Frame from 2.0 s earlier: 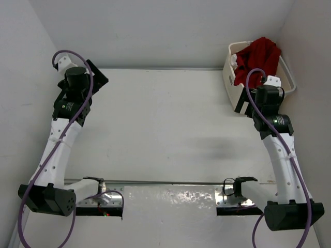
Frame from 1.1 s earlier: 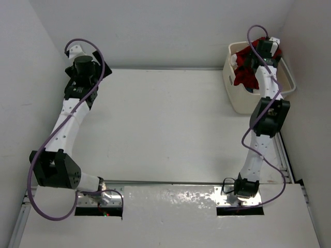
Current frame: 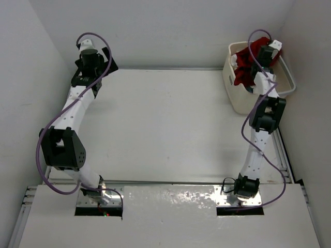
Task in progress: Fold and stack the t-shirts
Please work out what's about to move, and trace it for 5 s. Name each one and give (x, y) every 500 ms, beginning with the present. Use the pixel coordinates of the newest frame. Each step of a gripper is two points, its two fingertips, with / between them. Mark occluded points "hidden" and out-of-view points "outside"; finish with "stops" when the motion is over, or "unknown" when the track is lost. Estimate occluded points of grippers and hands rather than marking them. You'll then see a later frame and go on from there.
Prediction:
red t-shirt: (257, 62) (227, 53) (194, 50) (181, 89) (172, 116) (172, 116) (173, 115) (169, 103) (160, 82) (153, 95) (156, 113)
robot's left gripper: (95, 71)/(113, 63) (98, 69)/(116, 62) (95, 72)/(113, 64) (87, 92)/(103, 79) (98, 129)/(113, 117) (103, 133)/(113, 122) (112, 122)/(113, 121) (95, 81)/(95, 80) (56, 34)/(57, 33) outside (90, 73)/(104, 62)
robot's right gripper: (258, 63)/(259, 63) (256, 21)/(257, 21) (187, 7)/(188, 7) (191, 94)/(209, 91) (175, 132)/(188, 122) (140, 142)/(152, 129) (152, 133)/(153, 132) (199, 96)/(199, 95) (243, 55)/(244, 54) (272, 46)/(273, 45) (217, 91)/(228, 86)

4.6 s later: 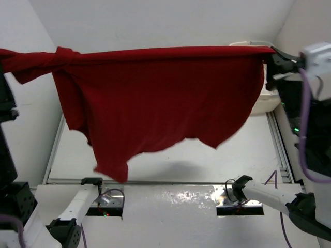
red t-shirt: (152, 97) (157, 115) (162, 134) (163, 135) (175, 132) (179, 131) (179, 131) (177, 125) stops
robot's left gripper: outside (92, 78)/(107, 67) (94, 79)/(110, 69) (116, 104)/(132, 97) (117, 109)/(132, 102) (128, 111)/(136, 109) (135, 107)/(136, 106) (122, 93)/(122, 92) (114, 84)/(129, 82) (126, 122)/(144, 117) (138, 152)/(152, 150)
robot's right gripper: (268, 46)/(269, 45) (215, 94)/(230, 87) (197, 103)/(215, 97) (191, 136)/(207, 132) (207, 124)/(223, 125) (209, 124)/(225, 125) (209, 124)/(226, 125) (209, 124)/(226, 124) (208, 124)/(225, 121) (209, 142)/(228, 140) (215, 159)/(234, 159)

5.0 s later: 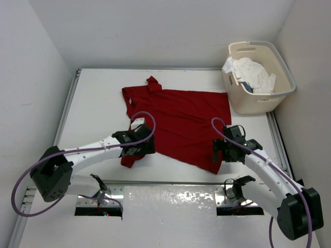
red t-shirt: (176, 123) (176, 123) (176, 123) (176, 123) (177, 123) (177, 122) (178, 118) (166, 105) (141, 91) (149, 134) (160, 135)
robot's left gripper: (138, 152)/(152, 150) (142, 152)/(148, 152) (145, 149)/(146, 149) (141, 151)/(147, 151) (143, 150)/(144, 150) (142, 141)/(143, 141) (136, 133)/(137, 133) (126, 89)/(127, 89) (33, 36)/(34, 36) (108, 32)/(110, 33) (130, 61)/(147, 65)
robot's right gripper: (215, 159)/(234, 159) (216, 163)/(235, 163) (210, 171)/(228, 168) (213, 170)/(232, 168) (210, 170)/(229, 167) (208, 172)/(221, 167) (213, 167)/(214, 167) (223, 107)/(224, 107) (272, 64)/(274, 63) (241, 63)/(241, 62) (209, 90)/(220, 85)

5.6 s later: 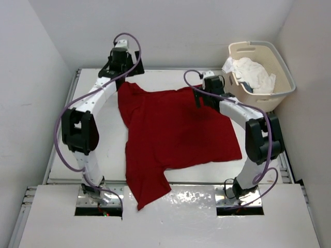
red t-shirt: (174, 135) (174, 135) (171, 129) (167, 122) (167, 120) (167, 120) (164, 119) (162, 118) stops
robot's left gripper: (124, 71)/(142, 68) (126, 106)/(142, 102) (122, 99)/(136, 94) (124, 86)/(138, 84) (121, 75)/(136, 72) (127, 107)/(141, 102) (122, 90)/(136, 85) (125, 83)/(138, 79) (111, 87)/(127, 80) (113, 166)/(129, 153) (119, 178)/(129, 170)
robot's right gripper: (200, 102)/(217, 97) (193, 137)/(209, 133) (197, 133)/(213, 130) (197, 124)/(213, 120) (199, 118)/(216, 114) (206, 126)/(223, 125) (200, 132)/(217, 132) (199, 133)/(217, 133) (210, 121)/(229, 122) (222, 138)/(241, 142) (227, 138)/(246, 143)

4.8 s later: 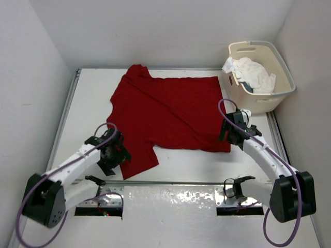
red t-shirt: (162, 117) (162, 117) (162, 117) (163, 118) (165, 118) (169, 116) (170, 110) (169, 105) stops
robot's left gripper: (115, 173)/(129, 162) (124, 177)/(129, 174) (127, 170)/(128, 170) (124, 170)/(125, 170) (122, 171)/(123, 170) (139, 139)/(139, 139) (132, 115)/(133, 115) (129, 95)/(129, 95) (127, 88)/(128, 88) (119, 89)/(135, 82) (122, 112)/(137, 104)
robot's right gripper: (225, 138)/(244, 142) (231, 139)/(250, 145) (223, 150)/(239, 155) (229, 148)/(231, 149) (228, 155)/(228, 155) (226, 150)/(227, 150) (225, 131)/(226, 131) (227, 120)/(227, 121) (226, 112)/(227, 113) (216, 108)/(229, 110) (205, 114)/(222, 115)

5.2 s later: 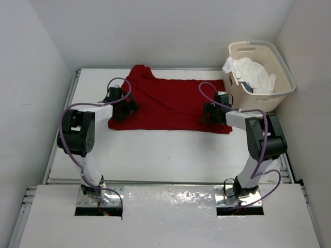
red t-shirt: (169, 104) (163, 119) (162, 130) (163, 133) stops
robot's left gripper: (124, 117)/(138, 110) (116, 135)/(131, 126) (108, 150)/(123, 138) (116, 73)/(132, 65) (124, 80)/(139, 75) (127, 86)/(136, 82) (130, 85)/(130, 85) (129, 87)/(130, 87) (128, 84)/(129, 83) (128, 83)/(129, 83) (122, 82)/(123, 81)
robot's right gripper: (204, 120)/(220, 122) (205, 136)/(222, 137) (206, 148)/(224, 149) (206, 105)/(224, 107) (207, 96)/(224, 97) (208, 97)/(225, 99) (208, 100)/(224, 102) (209, 97)/(224, 100) (215, 103)/(224, 105) (219, 104)/(221, 104) (222, 103)/(222, 103)

